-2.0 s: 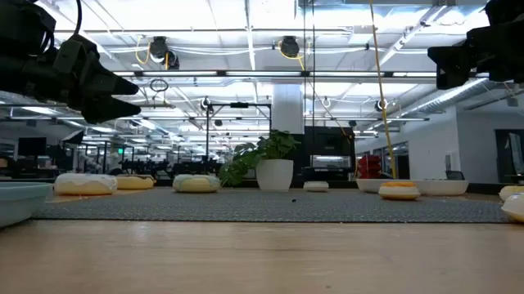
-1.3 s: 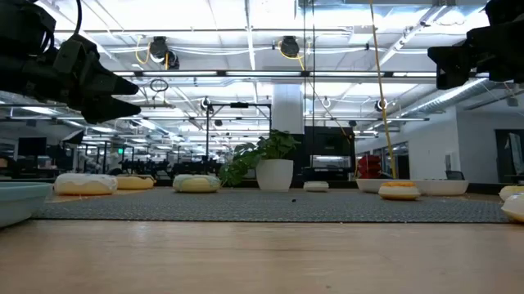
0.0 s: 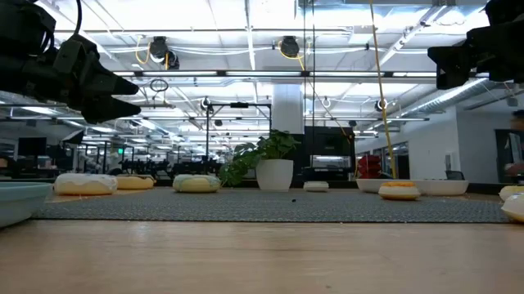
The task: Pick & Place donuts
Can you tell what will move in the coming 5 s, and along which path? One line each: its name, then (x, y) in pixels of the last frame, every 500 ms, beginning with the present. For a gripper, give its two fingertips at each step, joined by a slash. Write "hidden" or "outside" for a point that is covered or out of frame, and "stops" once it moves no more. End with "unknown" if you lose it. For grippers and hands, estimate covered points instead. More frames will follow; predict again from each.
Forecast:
pale yellow iced donut: (519, 194) (519, 194) (519, 194) (519, 194) (519, 194) (519, 194) (519, 194) (519, 194) (519, 194) (514, 194) (508, 193)
robot's right gripper: (464, 52)/(431, 64) (464, 52)/(431, 64) (464, 52)/(431, 64) (464, 52)/(431, 64) outside/(430, 19) (451, 10)/(424, 39) (436, 102)/(436, 109) (509, 157)/(511, 155) (519, 161)/outside (521, 190)/outside outside

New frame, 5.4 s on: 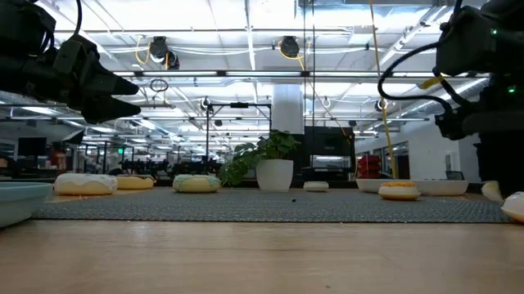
pale yellow iced donut: (504, 193) (415, 107) (341, 32) (337, 65) (330, 84) (322, 100) (328, 112) (330, 109) (331, 108) (329, 112) (329, 115)
robot's left gripper: (142, 112)/(140, 92) (142, 112)/(140, 92) (144, 107)/(142, 82) (145, 100)/(143, 71) (154, 114)/(145, 89) (221, 96)/(211, 88) (311, 95)/(310, 112) (319, 94)/(319, 106) (324, 91)/(321, 98) (326, 101)/(327, 107) (326, 103)/(325, 107)
robot's right gripper: (501, 190)/(509, 189) (402, 138)/(403, 148) (332, 26)/(322, 39) (330, 70)/(321, 77) (325, 90)/(320, 92) (318, 108)/(315, 107) (325, 119)/(322, 117) (327, 115)/(323, 114) (327, 115)/(323, 114) (324, 114)/(320, 113) (323, 112)/(319, 111)

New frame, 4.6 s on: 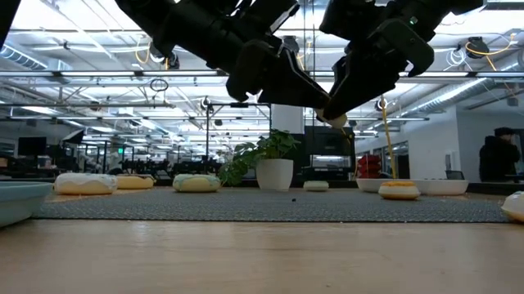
pale yellow iced donut: (329, 114) (329, 115) (326, 118) (263, 111) (183, 101) hidden hidden hidden hidden hidden hidden
teal plate: (16, 203) (16, 203) (16, 203) (16, 203) (16, 203) (26, 205) (35, 207) (42, 208) stops
robot's left gripper: (327, 101)/(327, 106) (325, 105)/(325, 106) (324, 106)/(324, 109) (277, 129)/(276, 130) (176, 94)/(173, 92) outside outside outside (8, 100)/outside outside (95, 26)/(80, 18)
robot's right gripper: (323, 113)/(320, 112) (321, 110)/(318, 110) (322, 101)/(318, 103) (349, 25)/(344, 36) (380, 38)/(374, 47) (384, 33)/(378, 43) (381, 29)/(375, 39) (381, 31)/(376, 41) (381, 31)/(376, 41) (383, 39)/(378, 49) (383, 39)/(378, 49)

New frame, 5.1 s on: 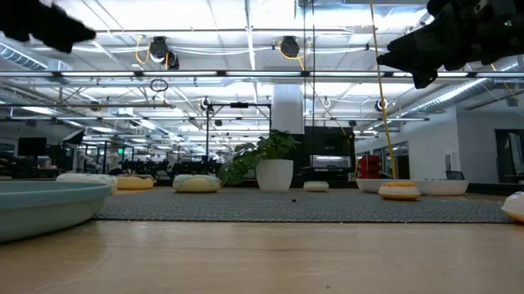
robot's left gripper: (100, 37)/(89, 30) (113, 50)/(106, 42) (121, 67)/(113, 60) stops
robot's right gripper: (383, 40)/(378, 49) (383, 40)/(378, 49) (412, 20)/(399, 37) outside outside outside outside outside outside outside outside

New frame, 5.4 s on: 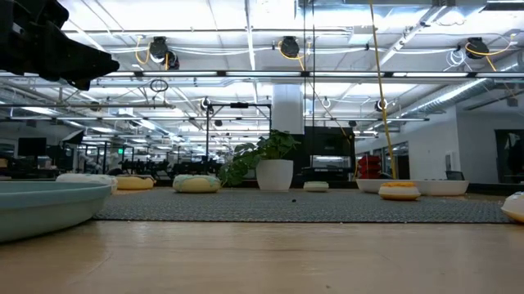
white iced donut: hidden hidden hidden hidden hidden hidden hidden (521, 60) (443, 61) (373, 63) (357, 80)
robot's left gripper: (121, 67)/(114, 60) (121, 67)/(114, 60) (121, 67)/(114, 60) (121, 67)/(114, 60) (121, 67)/(114, 60) (121, 67)/(114, 60) (121, 67)/(114, 60) (121, 67)/(114, 60) (122, 49)/(115, 39) (128, 61)/(117, 53) (195, 54)/(186, 47)
robot's right gripper: outside outside/(508, 33) outside outside outside outside outside outside (421, 71)/(413, 83) (371, 76)/(365, 86) (354, 87)/(349, 93)

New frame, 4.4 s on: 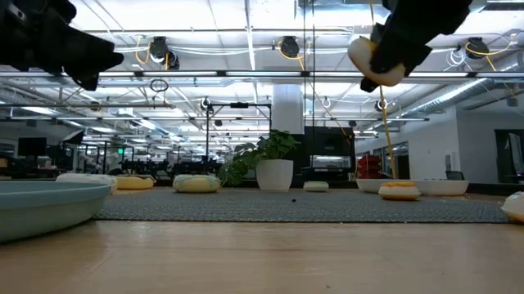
white iced donut: (376, 62) (358, 75) (346, 115) (333, 115) (322, 105) (320, 104) (320, 102) (274, 106) (221, 111) (109, 115) (38, 141)
robot's left gripper: (126, 60)/(117, 51) (178, 54)/(169, 48) (282, 73)/(272, 74) (319, 83)/(314, 84) (319, 84)/(314, 85) (318, 85)/(315, 85) (317, 86)/(316, 86) (316, 87)/(315, 87) (247, 97)/(247, 97) (92, 97)/(89, 96) (45, 131)/(43, 130)
robot's right gripper: (373, 77)/(368, 86) (355, 82)/(351, 89) (345, 136)/(340, 135) (331, 134)/(327, 133) (316, 122)/(312, 121) (316, 122)/(313, 121) (313, 120)/(311, 120) (322, 126)/(319, 126) (385, 133)/(368, 140) (396, 125)/(379, 133) (385, 116)/(369, 128)

